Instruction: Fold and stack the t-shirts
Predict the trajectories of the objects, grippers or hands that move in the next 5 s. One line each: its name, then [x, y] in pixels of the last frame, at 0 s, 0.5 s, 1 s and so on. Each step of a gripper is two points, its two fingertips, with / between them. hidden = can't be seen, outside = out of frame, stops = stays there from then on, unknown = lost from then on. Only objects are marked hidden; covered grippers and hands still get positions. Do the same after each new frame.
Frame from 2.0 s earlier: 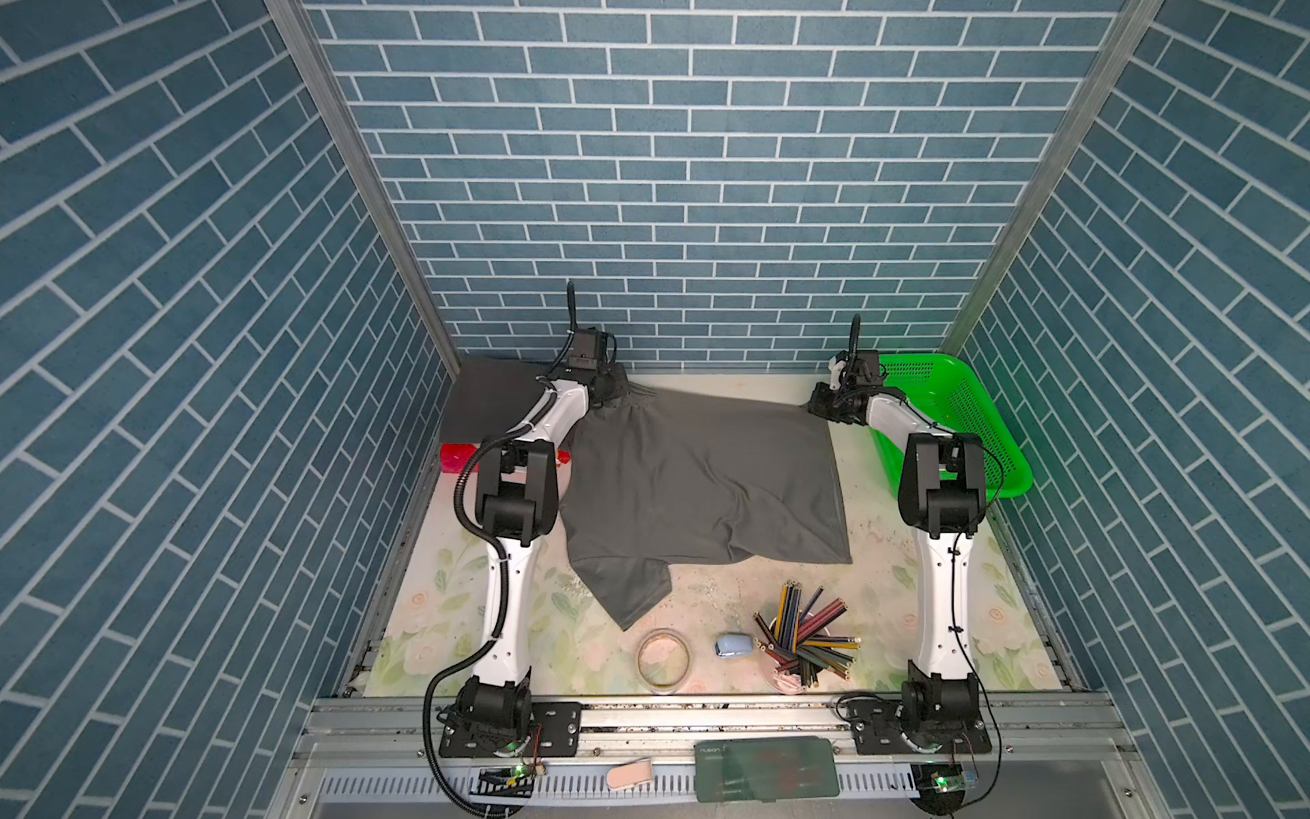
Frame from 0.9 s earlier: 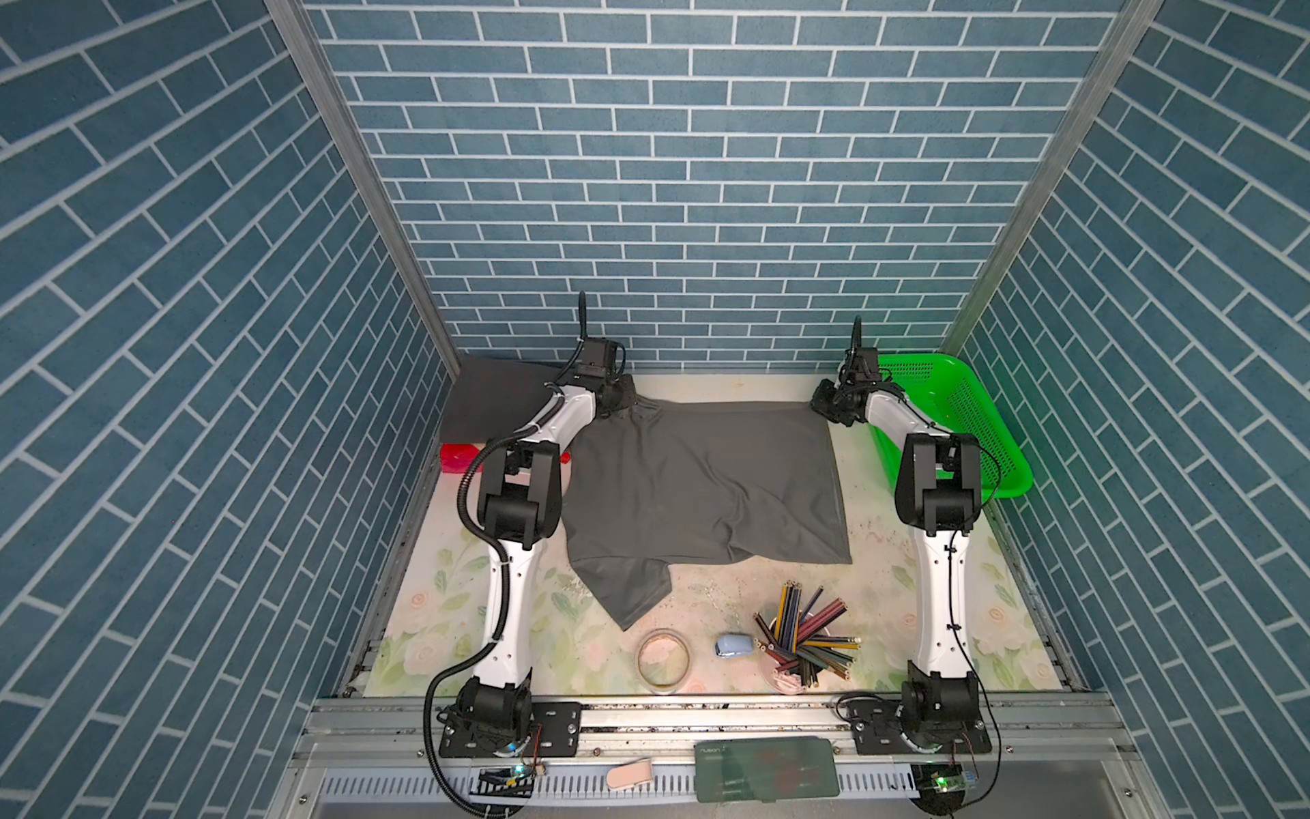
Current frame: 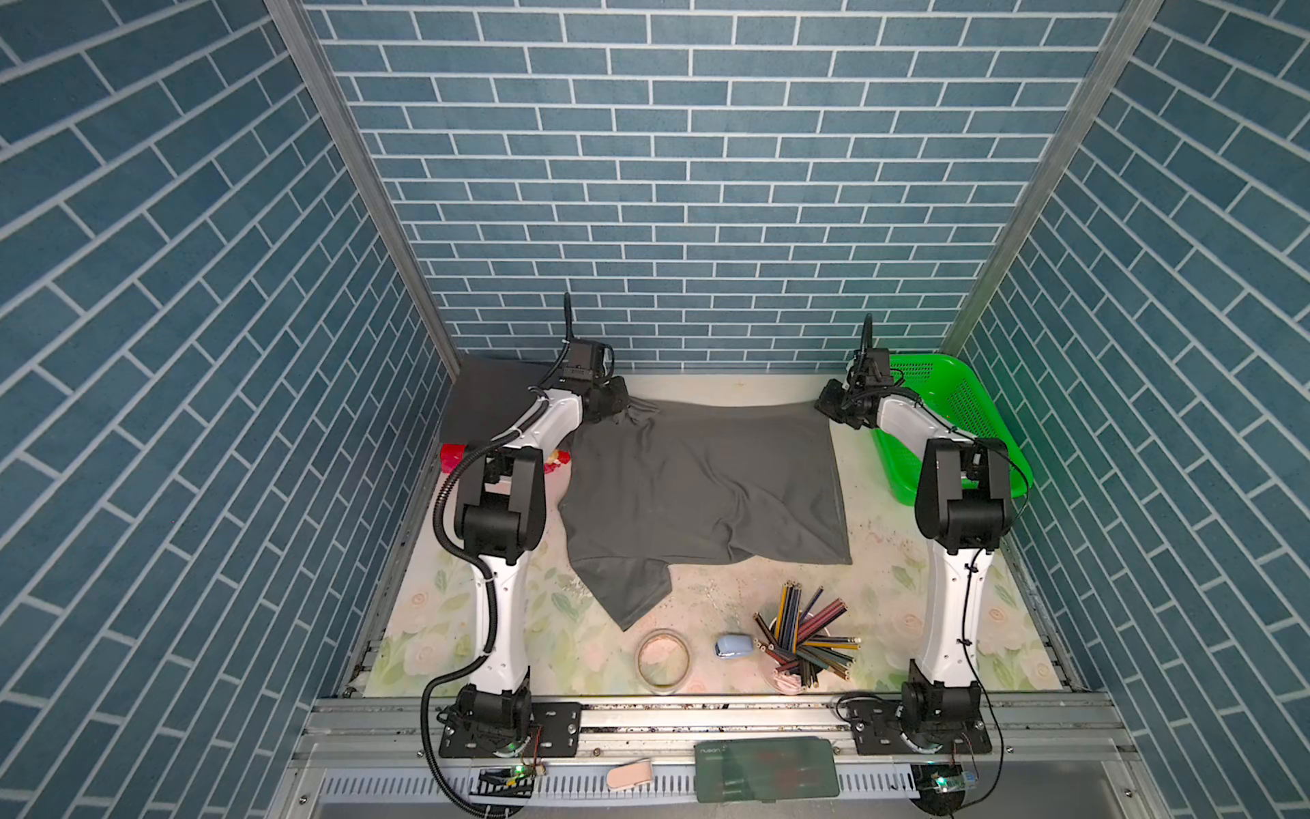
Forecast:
robot's left gripper: [619, 396]/[620, 396] [621, 422]/[622, 422] [622, 432]/[623, 431] [617, 471]/[618, 470] [620, 466]/[620, 466] [608, 480]/[627, 465] [576, 439]/[606, 420] [606, 444]/[635, 427] [599, 458]/[628, 440] [609, 459]/[637, 442] [597, 458]/[627, 442]
robot's right gripper: [820, 404]/[820, 404] [823, 427]/[824, 427] [829, 438]/[829, 438] [827, 464]/[827, 464] [829, 454]/[829, 454] [824, 459]/[832, 463] [819, 435]/[852, 449] [811, 424]/[842, 435] [823, 434]/[827, 436] [834, 413]/[835, 413] [819, 411]/[839, 416]

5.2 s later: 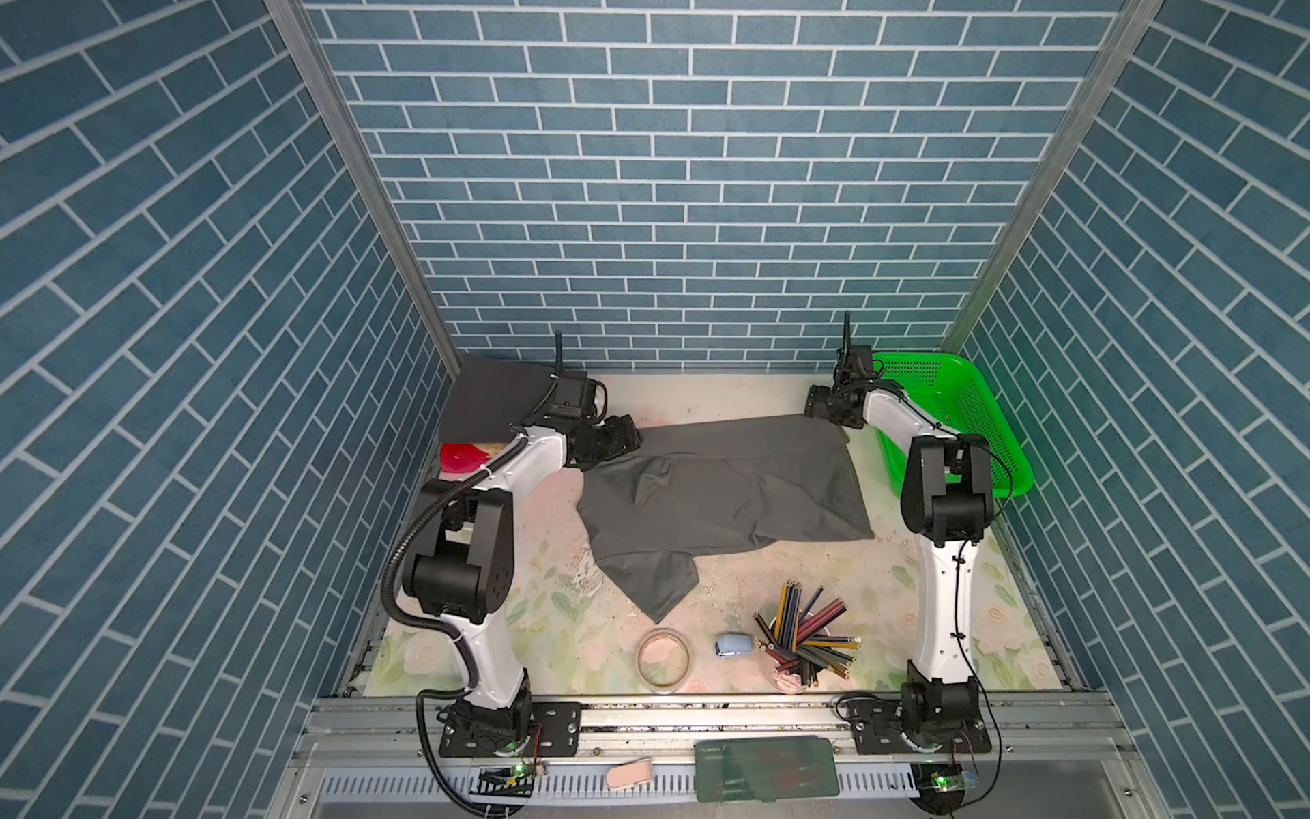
robot's left gripper: [608, 452]/[640, 437] [629, 492]/[655, 472] [617, 493]/[642, 472] [621, 482]/[642, 458] [623, 482]/[643, 458] [623, 482]/[643, 458] [622, 481]/[642, 458] [621, 479]/[642, 457] [634, 467]/[664, 452] [636, 523]/[666, 506] [619, 530]/[643, 510]
robot's right gripper: [806, 407]/[838, 414] [748, 416]/[784, 423] [699, 452]/[723, 460] [670, 470]/[688, 477] [662, 476]/[672, 481] [664, 479]/[666, 480] [674, 474]/[675, 474] [679, 477]/[692, 481] [734, 448]/[768, 456] [781, 469]/[817, 481] [801, 458]/[835, 473]

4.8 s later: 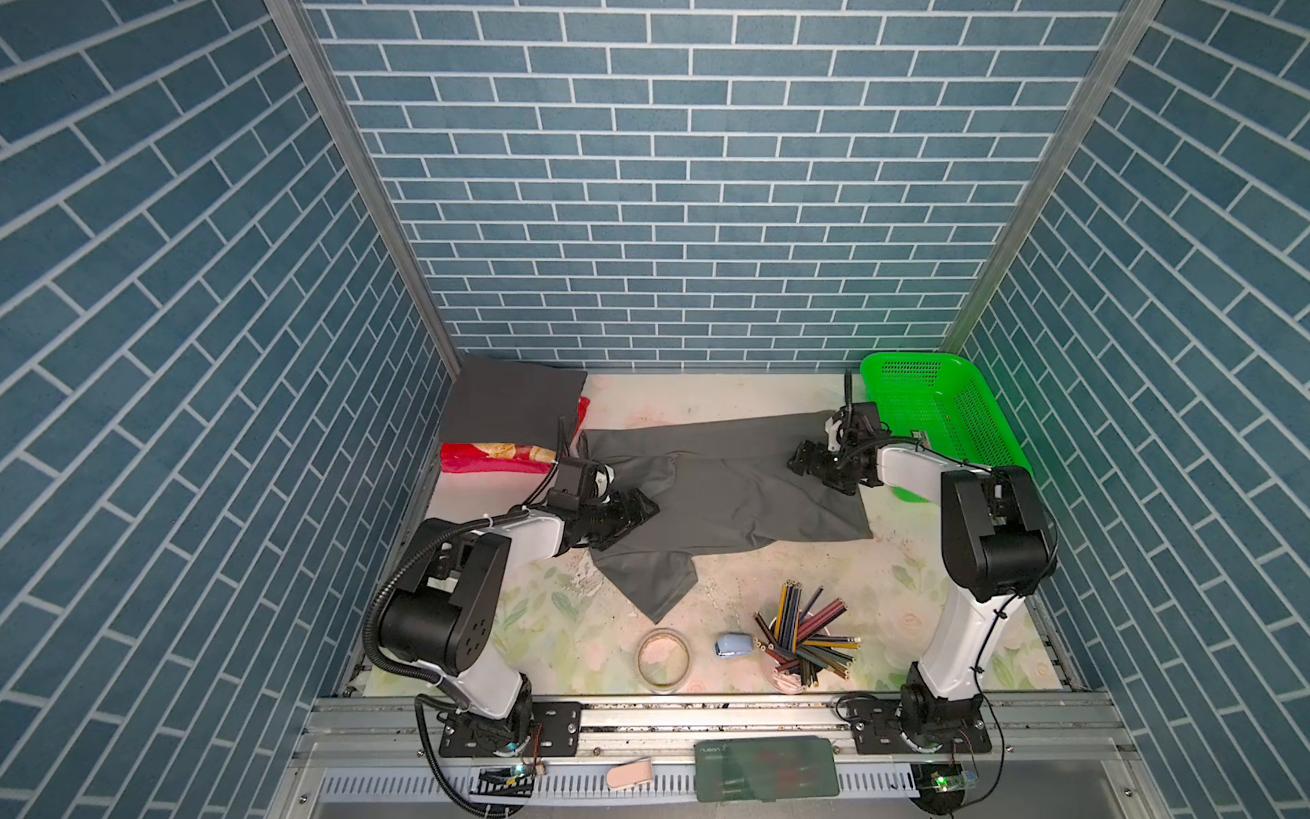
robot's left gripper: [632, 528]/[657, 509] [604, 531]/[628, 510] [610, 542]/[640, 524] [612, 557]/[643, 537] [627, 559]/[656, 537] [628, 558]/[650, 534] [609, 554]/[630, 531] [589, 552]/[616, 528] [608, 555]/[639, 536] [604, 561]/[636, 541] [605, 587]/[633, 566]
robot's right gripper: [790, 465]/[824, 480] [804, 454]/[839, 467] [817, 454]/[854, 466] [834, 507]/[865, 517] [852, 521]/[872, 529] [871, 528]/[872, 529] [870, 531]/[884, 538] [856, 517]/[889, 534] [855, 538]/[884, 559] [862, 541]/[869, 547] [863, 540]/[864, 540]

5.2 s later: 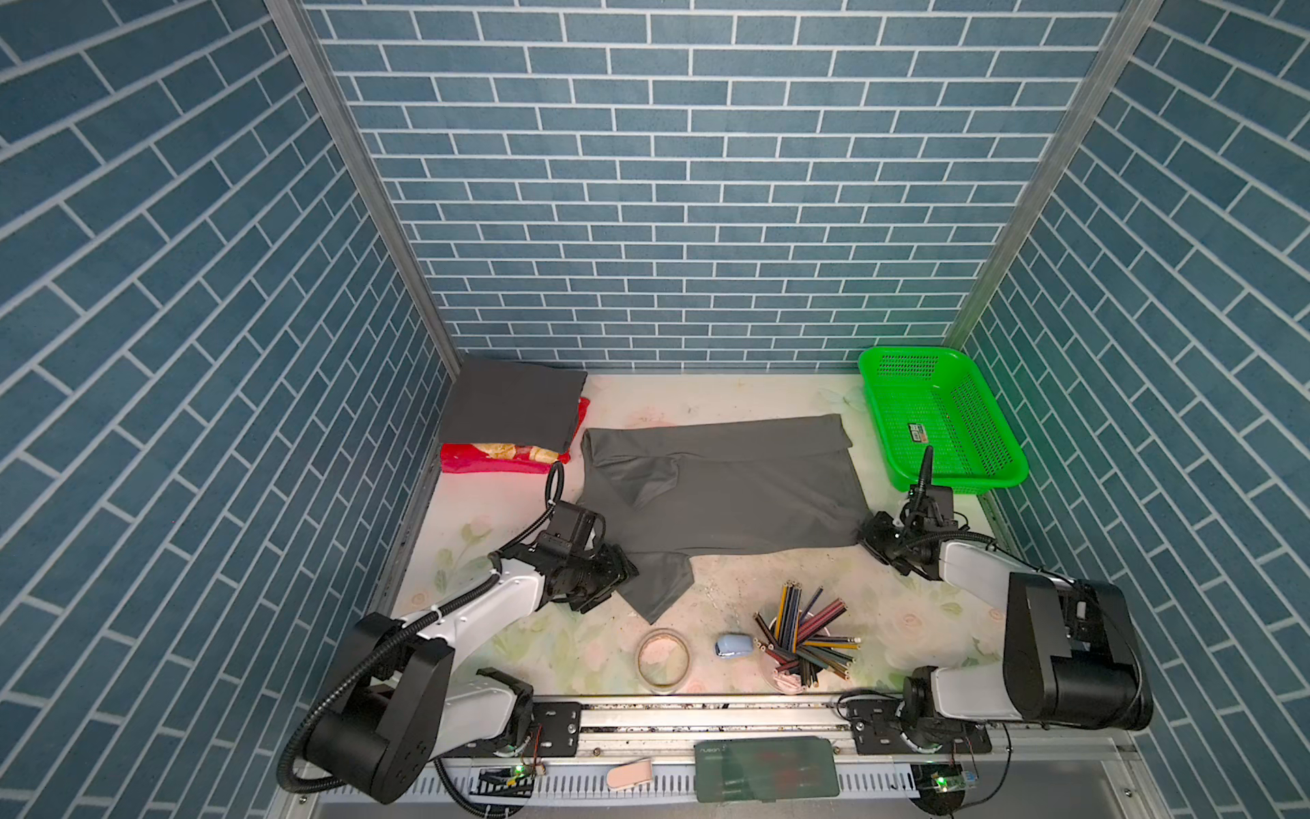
robot's left gripper: [616, 591]/[640, 572] [631, 586]/[644, 582] [631, 590]/[632, 590] [624, 590]/[625, 590] [609, 588]/[610, 587] [614, 560]/[615, 559] [618, 525]/[618, 525] [617, 503]/[618, 503] [618, 489]/[619, 488] [619, 486]/[619, 486] [619, 478]/[620, 477]
robot's right gripper: [862, 538]/[863, 539] [861, 537]/[862, 537] [862, 534]/[862, 534] [858, 537]/[859, 538] [860, 549]/[860, 550] [856, 527]/[857, 527] [850, 508]/[851, 508] [844, 494]/[845, 495] [841, 482]/[842, 482] stops

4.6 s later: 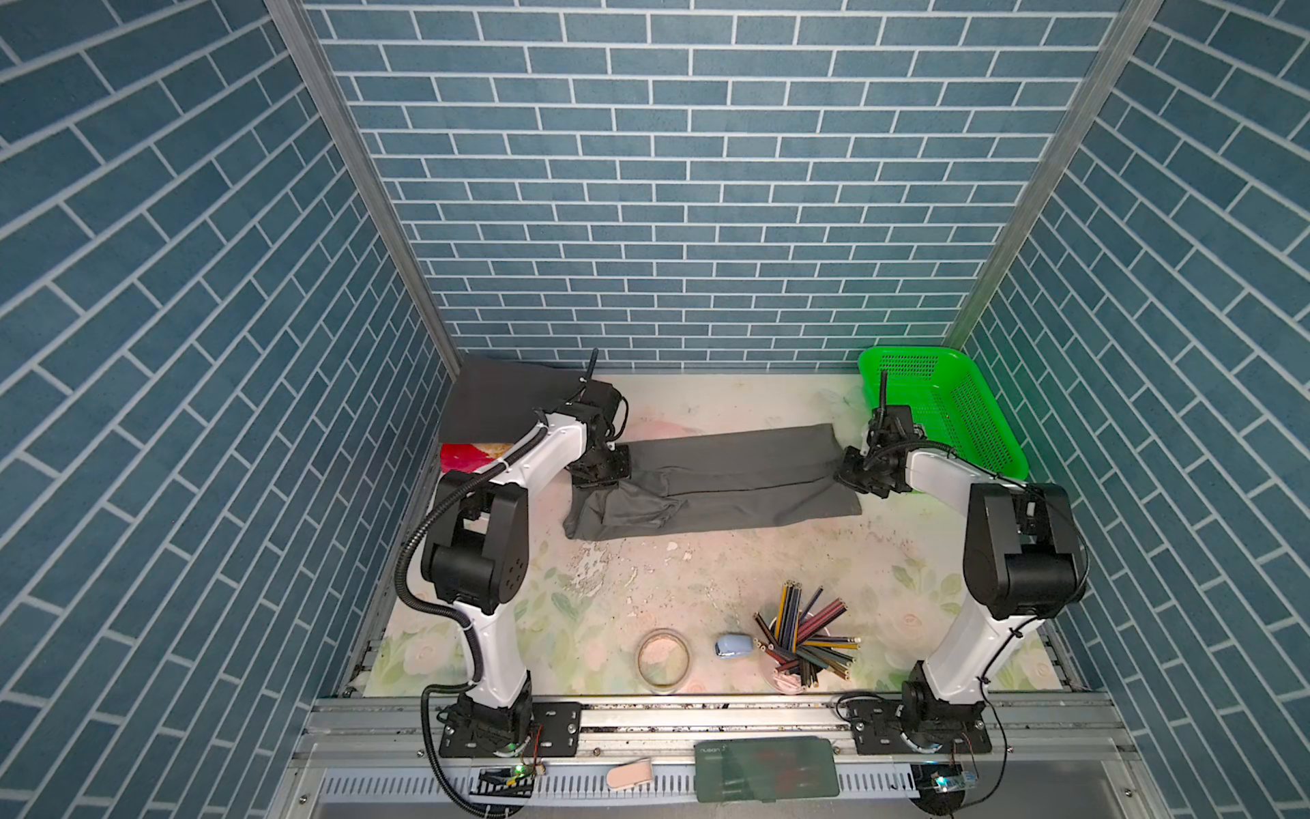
robot's left gripper: [619, 484]/[619, 484] [618, 479]/[619, 478] [601, 475]/[628, 471] [595, 490]/[632, 478] [610, 520]/[640, 500] [594, 521]/[622, 499] [586, 526]/[615, 505] [579, 532]/[610, 512] [567, 532]/[600, 512] [578, 518]/[614, 502] [597, 528]/[633, 512]
robot's right gripper: [841, 477]/[842, 478] [838, 474]/[841, 475] [828, 461]/[852, 472] [836, 488]/[873, 505] [837, 510]/[860, 522] [845, 509]/[850, 511] [860, 528]/[861, 528] [863, 543]/[864, 543] [839, 522]/[862, 533] [814, 497]/[853, 509] [801, 489]/[841, 500]

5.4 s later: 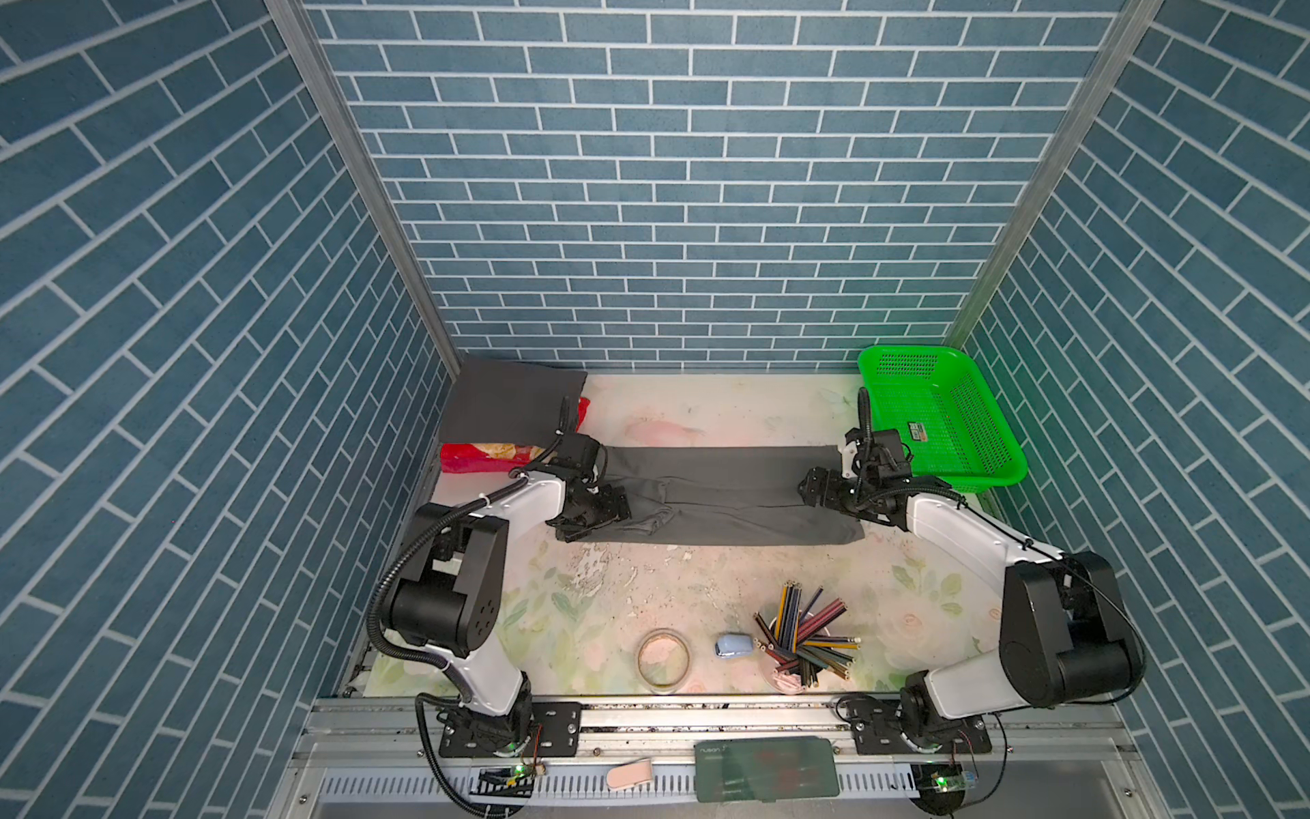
robot's left gripper: [597, 528]/[632, 513] [615, 513]/[648, 497] [631, 486]/[660, 468] [620, 477]/[646, 456] [616, 499]/[640, 483] [627, 495]/[632, 491] [632, 486]/[632, 486] [626, 481]/[628, 477] [622, 481]/[630, 465] [618, 509]/[628, 492] [619, 502]/[627, 488]
robot's right gripper: [800, 489]/[840, 500] [799, 489]/[840, 500] [799, 490]/[841, 501] [789, 463]/[830, 470] [785, 469]/[826, 475] [784, 473]/[824, 480] [778, 474]/[818, 480] [753, 476]/[793, 472] [711, 482]/[747, 462] [674, 506]/[705, 476] [661, 527]/[690, 491]

